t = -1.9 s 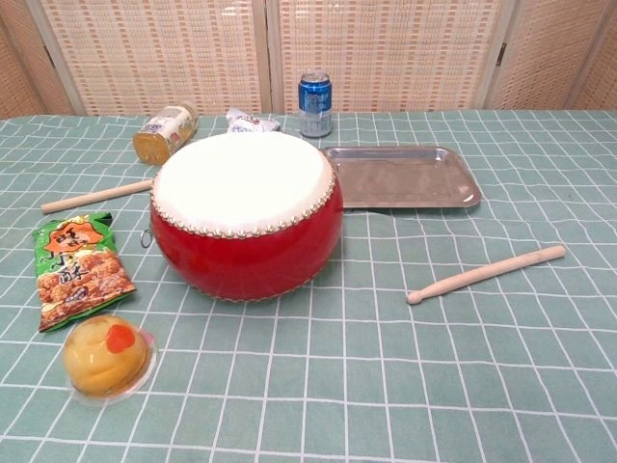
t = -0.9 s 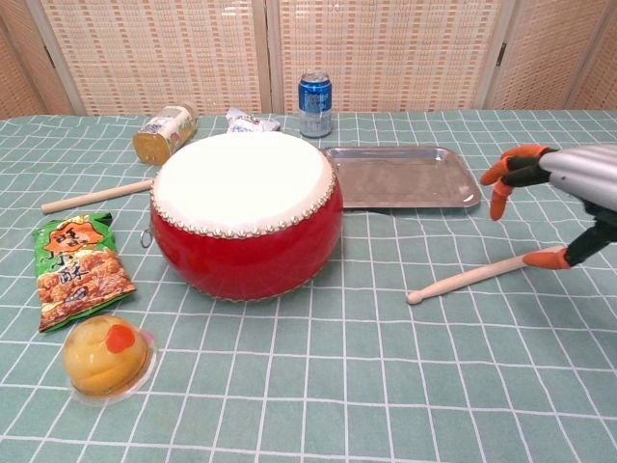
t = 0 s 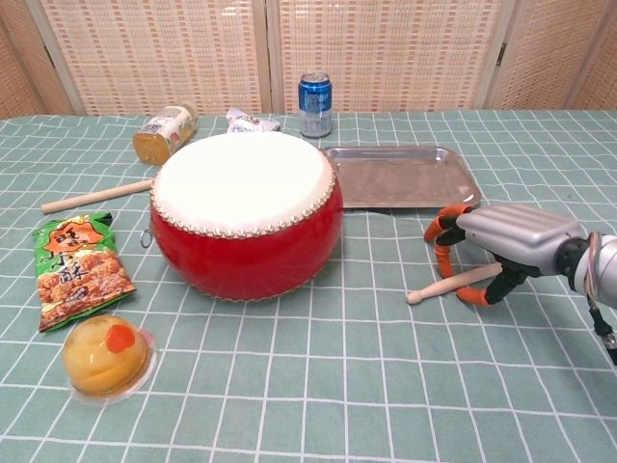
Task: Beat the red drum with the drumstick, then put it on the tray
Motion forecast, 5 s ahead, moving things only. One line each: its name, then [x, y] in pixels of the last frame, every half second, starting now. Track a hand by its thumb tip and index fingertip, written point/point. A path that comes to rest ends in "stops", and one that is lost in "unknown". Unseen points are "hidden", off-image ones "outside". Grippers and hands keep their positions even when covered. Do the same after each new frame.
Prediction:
wooden drumstick: [487, 274] [484, 262] [471, 210] [486, 179] [482, 184] [491, 186] [487, 188] [482, 192] [483, 199] [491, 196] [486, 168]
robot hand with orange fingertips: [459, 293]/[447, 276] [452, 272]/[445, 258] [456, 191]/[451, 174] [490, 146]/[452, 138] [487, 163]/[447, 155] [480, 183]/[441, 177] [470, 208]/[434, 205] [459, 220]/[437, 224] [454, 223]/[453, 229] [459, 214]/[462, 226] [460, 191]/[467, 197]

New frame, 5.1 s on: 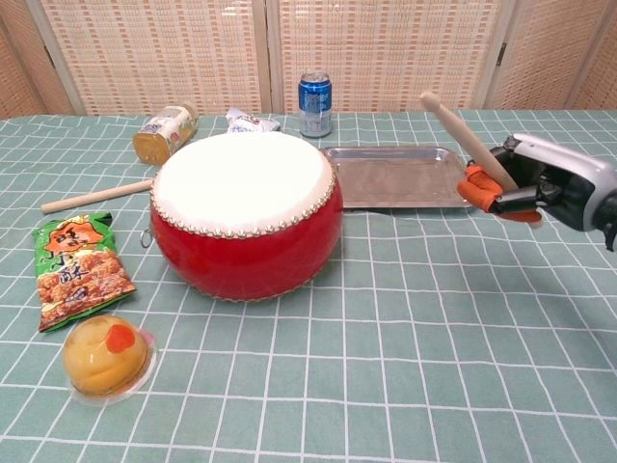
wooden drumstick: [484, 161] [408, 126] [332, 125] [335, 77] [343, 113] [335, 98] [325, 82] [333, 122] [335, 129] [330, 96] [330, 106]
robot hand with orange fingertips: [460, 186]/[468, 190] [411, 143]/[419, 137] [350, 132]/[354, 126] [345, 94]/[351, 88] [358, 121]/[363, 115] [345, 114]/[352, 107] [335, 99]/[341, 93] [348, 129]/[354, 123] [350, 137]/[356, 130] [341, 111]/[348, 104] [342, 118]/[349, 112]

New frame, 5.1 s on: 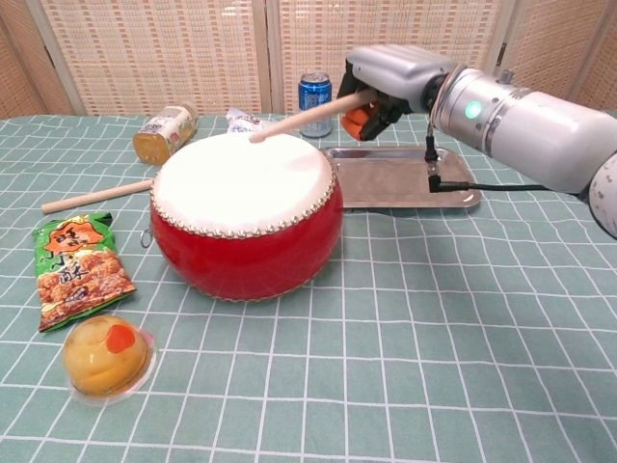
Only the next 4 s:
wooden drumstick: [330, 110] [337, 133] [377, 85] [419, 124] [396, 142] [402, 185] [405, 184] [405, 182] [398, 183]
robot hand with orange fingertips: [343, 121]/[350, 115] [352, 143]/[358, 136] [381, 101]/[389, 95] [427, 139]/[432, 133] [404, 157]/[409, 151] [398, 188]/[390, 148] [425, 136]/[411, 92] [613, 83]/[603, 60] outside

